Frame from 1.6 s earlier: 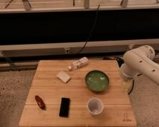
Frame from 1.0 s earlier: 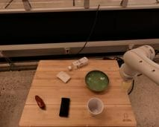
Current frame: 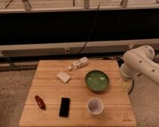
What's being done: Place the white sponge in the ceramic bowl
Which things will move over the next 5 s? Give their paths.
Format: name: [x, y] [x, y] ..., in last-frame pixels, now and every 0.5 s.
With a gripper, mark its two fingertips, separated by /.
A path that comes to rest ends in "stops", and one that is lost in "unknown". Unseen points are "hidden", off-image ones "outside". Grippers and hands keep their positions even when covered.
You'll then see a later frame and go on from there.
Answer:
robot's right gripper: [122, 92]/[118, 74] [113, 88]/[108, 71] [105, 86]/[99, 69] [99, 84]/[92, 68] [92, 80]/[85, 66] [84, 80]/[77, 66] [80, 80]/[73, 67] [77, 81]/[70, 68] [75, 82]/[67, 70] [73, 82]/[65, 70] [71, 81]/[63, 71]

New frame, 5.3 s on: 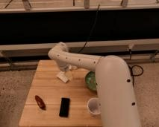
white sponge: [64, 77] [64, 77] [64, 77] [64, 77] [64, 77] [64, 77] [64, 77] [64, 77] [66, 79] [67, 79] [67, 79]
robot's right gripper: [70, 81]/[62, 71] [70, 81]/[60, 72] [70, 81]/[60, 73] [69, 82]/[59, 73] [69, 82]/[59, 74] [69, 82]/[59, 74] [69, 82]/[59, 75] [68, 82]/[60, 76] [66, 82]/[61, 78] [64, 81]/[62, 80] [64, 81]/[62, 80]

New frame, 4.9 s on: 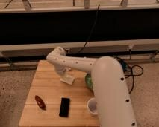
robot's right gripper: [64, 80]/[62, 79] [67, 83]/[61, 79] [70, 83]/[60, 77] [73, 84]/[61, 76] [73, 84]/[61, 76] [73, 83]/[61, 76] [73, 84]/[61, 77] [73, 84]/[60, 77] [73, 84]/[60, 78] [71, 84]/[61, 79] [73, 84]/[61, 78]

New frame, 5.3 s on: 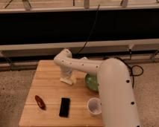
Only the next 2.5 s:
white sponge: [67, 79] [68, 80] [68, 80] [68, 80] [67, 75] [68, 70]
robot's right gripper: [74, 84]/[62, 78] [75, 83]/[62, 78] [72, 83]/[65, 80] [69, 82]/[68, 82] [68, 78]/[68, 78] [69, 73]/[69, 72]

